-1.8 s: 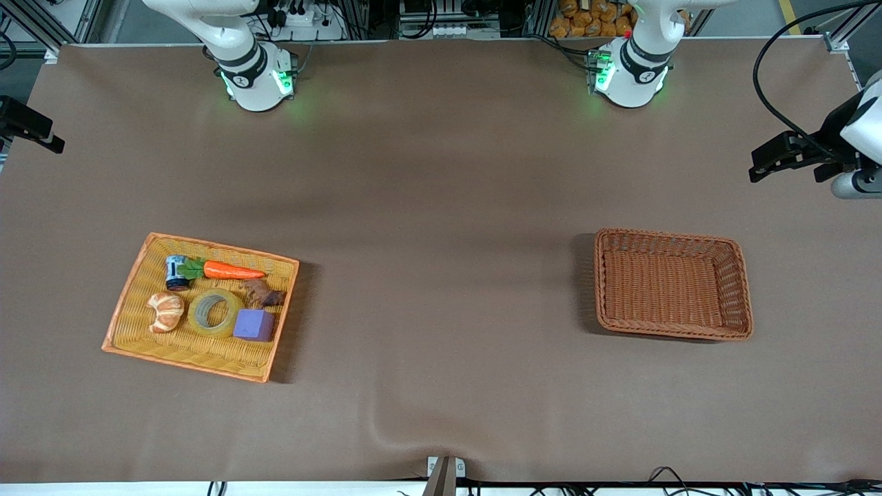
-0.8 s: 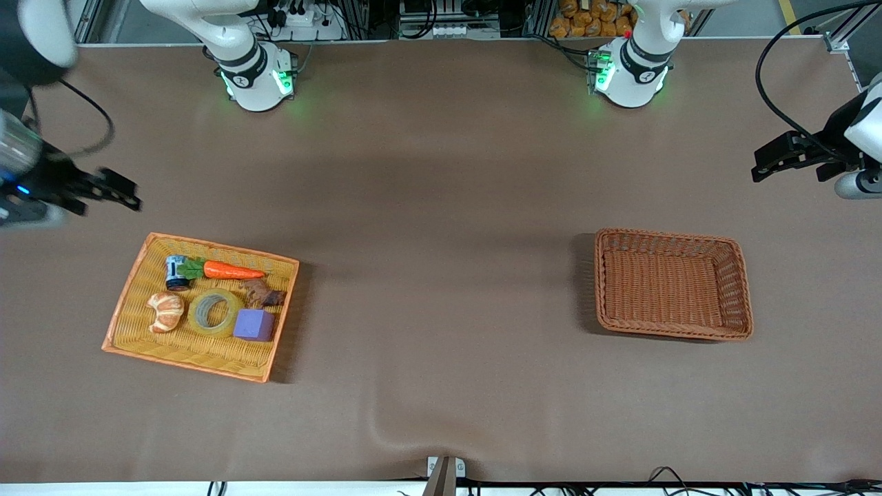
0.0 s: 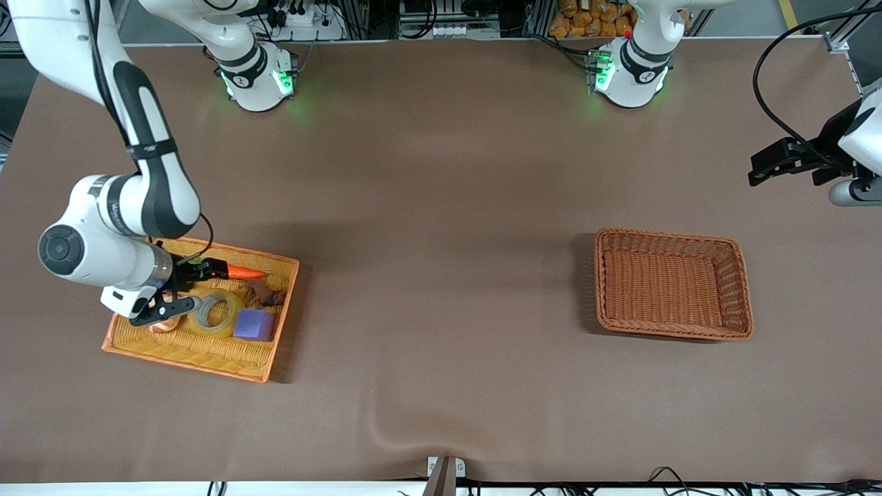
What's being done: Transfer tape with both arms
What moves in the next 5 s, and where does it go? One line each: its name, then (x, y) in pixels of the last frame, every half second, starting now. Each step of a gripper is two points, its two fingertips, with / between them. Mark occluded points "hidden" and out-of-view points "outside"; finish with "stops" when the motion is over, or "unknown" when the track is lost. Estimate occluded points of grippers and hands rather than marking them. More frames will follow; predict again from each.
yellow tape roll: (215, 313) (215, 313) (215, 314) (210, 309) hidden (438, 274) (449, 271) (459, 267) stops
robot's left gripper: (753, 181)/(812, 180) (753, 181)/(812, 180) (753, 181)/(812, 180) (753, 181)/(812, 180) (751, 181)/(810, 180) (750, 182)/(808, 181) (750, 182)/(809, 181) (748, 183)/(806, 182) (715, 197)/(771, 199) (602, 236)/(652, 234) (501, 258)/(544, 255)
robot's right gripper: (187, 287)/(223, 275) (204, 303)/(239, 289) (219, 308)/(240, 299) (206, 301)/(215, 297) (285, 278)/(295, 274) (423, 275)/(432, 273) (470, 264)/(478, 262) (445, 263)/(479, 259) (297, 265)/(343, 267) (142, 225)/(193, 227) (4, 158)/(62, 162)

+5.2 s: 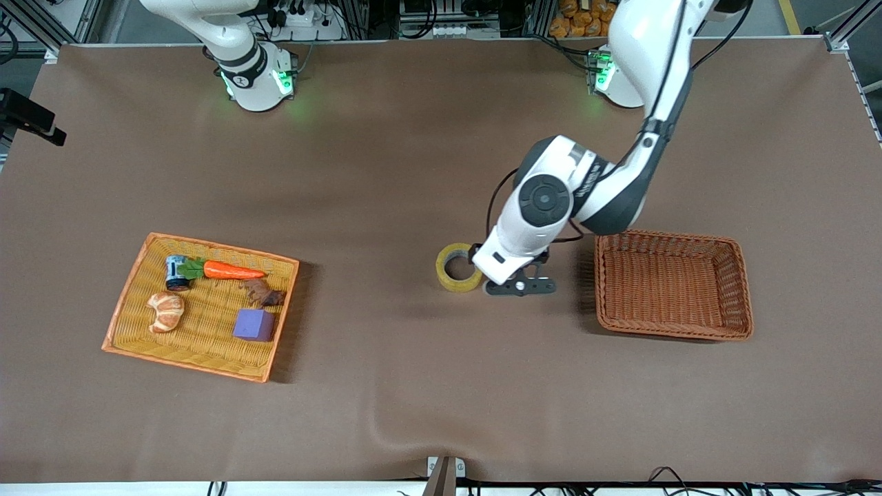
yellow tape roll: (459, 267) (459, 267) (459, 267) (503, 269) (550, 270) (596, 271) (664, 269) (670, 275) (670, 280) stops
robot's left gripper: (481, 263)/(522, 262) (461, 261)/(499, 262) (460, 259)/(493, 260) (471, 262)/(483, 262) (492, 274)/(501, 274) (615, 273)/(625, 273) (683, 272)/(693, 273) (688, 273)/(697, 274) (682, 284)/(691, 285) (694, 290)/(731, 293) (737, 261)/(795, 268)
robot's right gripper: (3, 136)/(62, 141) (3, 148)/(63, 153) (2, 156)/(62, 160) (15, 162)/(76, 165) (23, 172)/(82, 174) (9, 168)/(68, 169) (14, 168)/(73, 168) (16, 169)/(75, 168) (27, 168)/(86, 167) (28, 168)/(86, 167) (17, 166)/(76, 166)

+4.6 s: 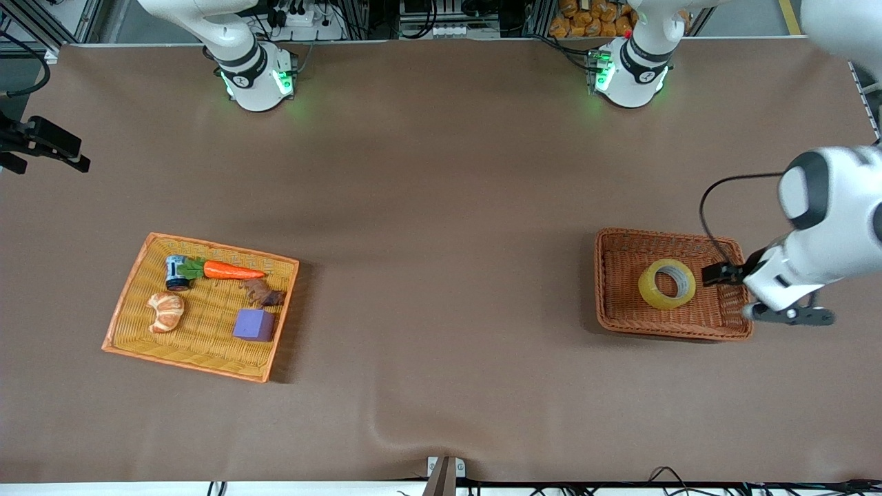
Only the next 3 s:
robot's left gripper: (708, 282)/(753, 286) (734, 254)/(794, 262) (740, 214)/(800, 222) (703, 197)/(760, 205) (722, 174)/(783, 181) (755, 169)/(816, 172) (746, 174)/(805, 176)

